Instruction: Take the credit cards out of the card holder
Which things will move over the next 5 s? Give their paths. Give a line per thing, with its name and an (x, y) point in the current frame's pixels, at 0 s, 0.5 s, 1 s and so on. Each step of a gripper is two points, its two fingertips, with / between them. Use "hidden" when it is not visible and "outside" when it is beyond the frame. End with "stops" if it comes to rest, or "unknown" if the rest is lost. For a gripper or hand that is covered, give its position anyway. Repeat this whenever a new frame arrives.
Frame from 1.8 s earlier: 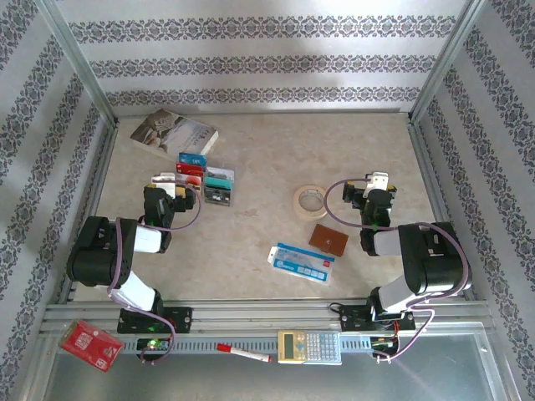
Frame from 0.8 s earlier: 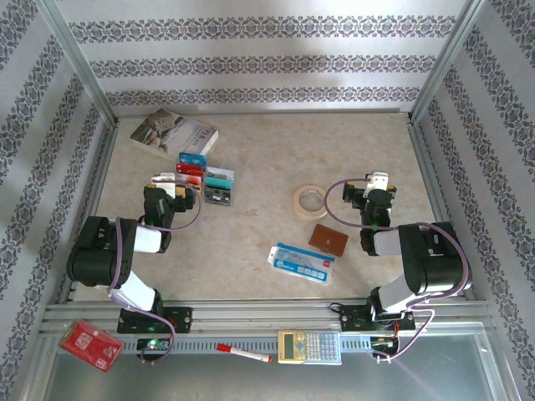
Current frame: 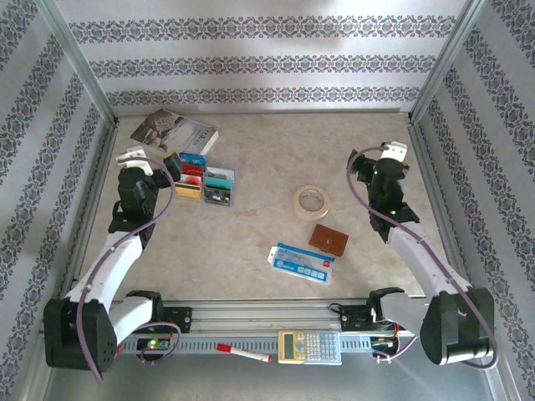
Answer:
brown leather card holder: (329, 240) (329, 240) (329, 240) (325, 241) (290, 227) (267, 217) (267, 217) (269, 222) (273, 229) (270, 229) (266, 229)
robot's left gripper: (141, 162)/(171, 155) (173, 171)/(195, 165) (199, 193)/(220, 188) (199, 194)/(221, 189) (196, 195)/(220, 190) (186, 201)/(212, 194) (180, 203)/(206, 196) (179, 204)/(206, 197) (211, 215)/(232, 212) (245, 222)/(258, 220) (238, 231)/(250, 229)
robot's right gripper: (360, 152)/(391, 162) (335, 174)/(361, 185) (306, 214)/(333, 221) (303, 229)/(330, 236) (262, 217)/(286, 220) (247, 201)/(267, 200) (248, 203)/(258, 204) (246, 222)/(256, 221) (279, 228)/(290, 230) (286, 227)/(292, 228) (270, 218)/(276, 219)

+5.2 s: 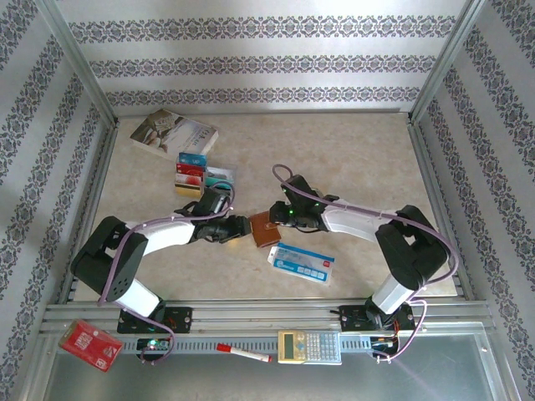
brown leather card holder: (264, 229) (262, 230) (259, 228) (259, 224) (259, 220) (259, 217) stops
robot's left gripper: (239, 235)/(250, 231) (246, 231)/(254, 227) (248, 232)/(255, 228) (253, 220)/(254, 220) (253, 217)/(255, 216) stops
robot's right gripper: (272, 217)/(278, 218) (273, 227)/(277, 228) (268, 227)/(272, 228) (272, 214)/(281, 216) (261, 212)/(270, 214) (258, 212)/(269, 214) (259, 213)/(271, 214) (266, 212)/(274, 213) (271, 210)/(281, 210) (268, 214)/(274, 214) (270, 215)/(275, 215)

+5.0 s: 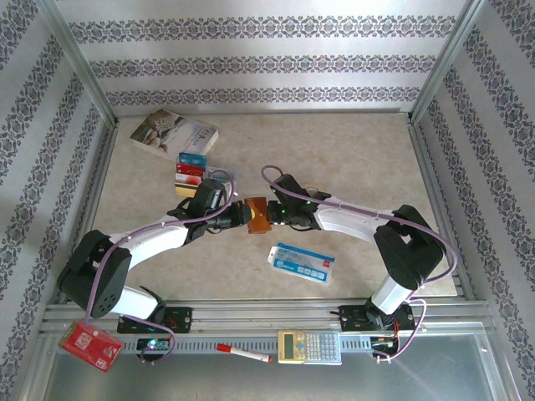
brown leather card holder: (257, 216) (255, 219) (253, 222) (241, 224) (242, 223) (244, 224) (245, 224) (245, 224) (247, 223) stops
robot's left gripper: (251, 215)/(253, 215) (246, 220)/(254, 218) (229, 220)/(243, 216) (221, 218)/(235, 215) (233, 222)/(243, 219) (230, 222)/(244, 218) (230, 227)/(245, 223) (241, 223)/(253, 219) (254, 221)/(263, 217) (257, 217)/(267, 212) (260, 217)/(268, 213)
robot's right gripper: (270, 215)/(275, 215) (274, 216)/(275, 216) (265, 213)/(266, 213) (253, 214)/(254, 214) (271, 212)/(272, 212) (277, 216)/(278, 216) (278, 218)/(279, 218) (277, 218)/(278, 218) (280, 214)/(282, 214) (281, 212)/(284, 212) (283, 213)/(288, 214)

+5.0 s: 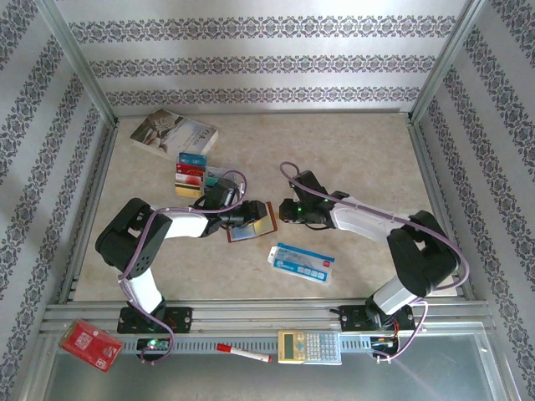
robot's left gripper: (260, 217)/(268, 213) (261, 218)/(266, 215) (262, 218)/(262, 218) (247, 214)/(251, 213) (234, 227)/(243, 224) (237, 228)/(245, 226) (242, 227)/(250, 224) (249, 223)/(256, 220) (241, 227)/(247, 225) (244, 219)/(250, 217) (245, 223)/(251, 221)
robot's right gripper: (283, 213)/(288, 214) (276, 215)/(279, 215) (270, 219)/(271, 219) (272, 223)/(273, 223) (272, 222)/(273, 223) (271, 222)/(272, 222) (271, 222)/(272, 222) (271, 221)/(272, 221) (274, 215)/(276, 215) (268, 209)/(271, 209) (263, 221)/(266, 221)

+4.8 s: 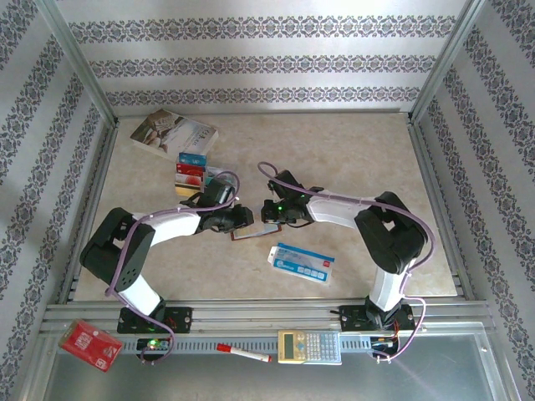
robot's left gripper: (247, 223)/(253, 221) (242, 224)/(248, 222) (240, 220)/(247, 218) (240, 222)/(245, 221) (237, 224)/(240, 224) stops
robot's right gripper: (264, 218)/(266, 218) (260, 223)/(263, 223) (256, 222)/(262, 223) (259, 216)/(265, 217) (256, 218)/(258, 218) (255, 220)/(258, 220) (255, 218)/(258, 219) (253, 219)/(256, 219) (259, 216)/(260, 216) (259, 216)/(261, 216) (254, 218)/(257, 219)

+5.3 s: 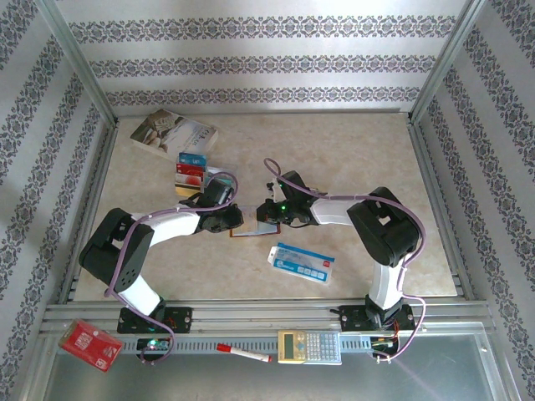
white and pink credit card: (248, 219) (250, 210) (251, 200) (252, 191) (252, 189) (248, 187) (236, 163) (234, 163) (222, 164) (222, 166) (222, 168)
robot's left gripper: (236, 222)/(240, 221) (230, 215)/(241, 212) (232, 212)/(247, 204) (246, 200)/(253, 194) (249, 192)/(252, 189) (248, 190)/(248, 190) (232, 166)/(232, 166) (230, 168)/(230, 169) (223, 170)/(223, 171) (221, 165)/(221, 165) (217, 168)/(217, 168)
robot's right gripper: (256, 218)/(257, 218) (269, 211)/(270, 212) (262, 202)/(263, 202) (261, 191)/(261, 191) (262, 187)/(262, 188) (264, 188)/(266, 191) (279, 191)/(289, 196) (286, 194)/(301, 199) (287, 195)/(307, 201) (288, 194)/(308, 201) (285, 190)/(306, 199)

